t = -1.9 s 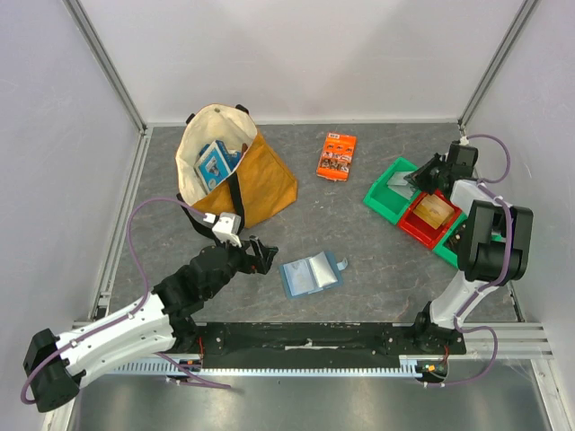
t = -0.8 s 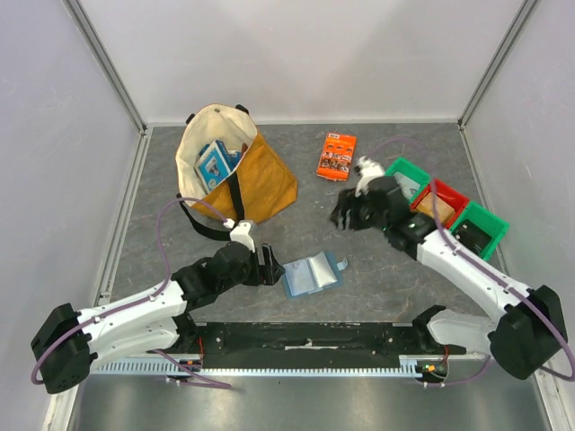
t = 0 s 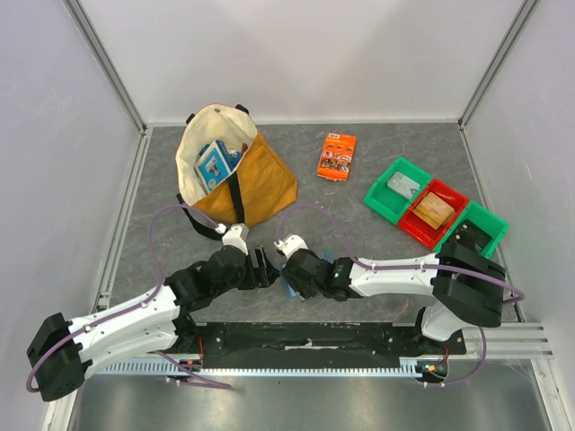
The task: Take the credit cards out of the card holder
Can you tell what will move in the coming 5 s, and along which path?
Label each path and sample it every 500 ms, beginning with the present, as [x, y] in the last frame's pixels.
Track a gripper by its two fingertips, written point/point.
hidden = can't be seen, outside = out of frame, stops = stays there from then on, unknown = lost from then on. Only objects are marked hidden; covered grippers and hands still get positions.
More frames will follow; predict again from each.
blue card holder: [311, 274] [312, 272] [314, 268] [315, 267] [320, 265] stops
white VIP credit card: [299, 277] [301, 275] [304, 271] [306, 272] [312, 273] [313, 272] [313, 272] [313, 271] [313, 271] [310, 267] [310, 266]
robot's left gripper: [257, 273]/[278, 272] [262, 276]/[283, 275] [285, 269]/[302, 268] [296, 267]/[311, 263] [305, 266]/[319, 262] [327, 254]/[340, 250] [333, 253]/[347, 249] [316, 242]/[324, 241] [309, 270]/[310, 270] [301, 264]/[302, 264] [301, 258]/[304, 258]
robot's right gripper: [298, 287]/[310, 276] [304, 276]/[304, 276] [310, 270]/[310, 270] [309, 270]/[309, 270] [314, 269]/[322, 266] [344, 246]/[357, 243] [346, 250]/[358, 247] [333, 255]/[338, 253] [325, 267]/[328, 266] [319, 270]/[322, 270] [319, 253]/[321, 253]

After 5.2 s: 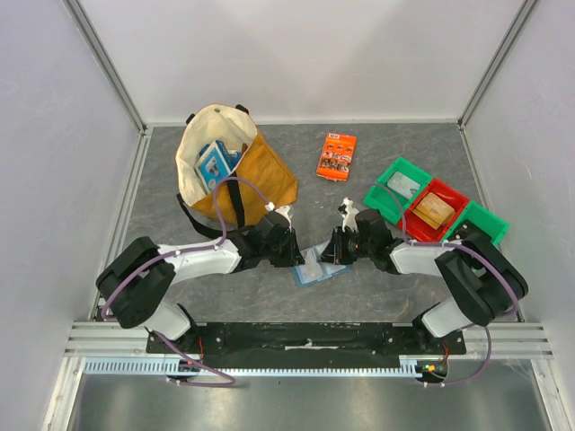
white VIP credit card: [310, 266] [309, 266] [309, 265] [313, 264] [314, 264] [322, 257] [332, 240] [328, 232] [321, 230] [313, 232] [309, 239]
robot's left gripper: [301, 261]/[303, 261] [300, 267]/[300, 267] [297, 267]/[297, 267] [297, 267]/[297, 267] [296, 267]/[296, 267] [296, 267]/[296, 267] [282, 262]/[294, 263] [296, 242]/[311, 244] [318, 244]/[318, 244] [305, 243]/[305, 243] [294, 255]/[294, 255]
robot's right gripper: [319, 259]/[320, 259] [317, 260]/[317, 260] [314, 260]/[314, 260] [323, 260]/[323, 260] [318, 258]/[319, 259] [329, 251]/[329, 251] [340, 237]/[340, 237] [337, 231]/[337, 231] [331, 230]/[331, 230] [331, 227]/[340, 220] [327, 247]/[336, 224]

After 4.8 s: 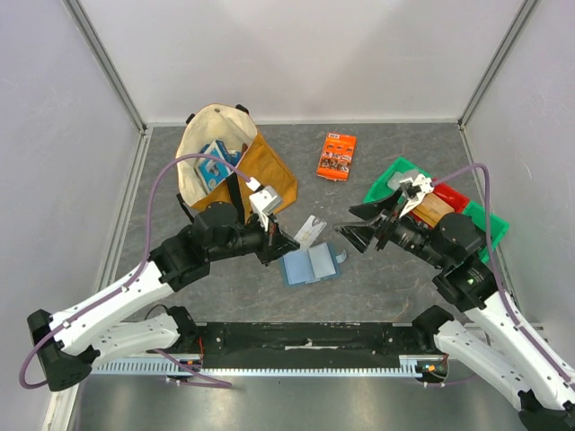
white VIP credit card: [310, 233] [309, 246] [308, 258] [323, 242] [370, 201] [398, 187] [403, 184] stops
robot's left gripper: [299, 244]/[299, 244] [294, 264]/[294, 264] [296, 270]/[296, 270] [285, 243]/[294, 267] [200, 197]/[230, 203] [164, 202]/[197, 199] [161, 203]/[195, 199] [157, 205]/[191, 199] [140, 212]/[173, 203] [129, 218]/[160, 208] [130, 217]/[161, 207]
robot's right gripper: [334, 224]/[348, 208] [322, 259]/[324, 237] [314, 263]/[312, 254] [313, 247]/[313, 247] [377, 194]/[377, 194] [410, 180]/[410, 180] [405, 171]/[406, 172] [418, 160]/[433, 171] [447, 129]/[475, 143] [466, 167]/[505, 177] [468, 198]/[502, 213]

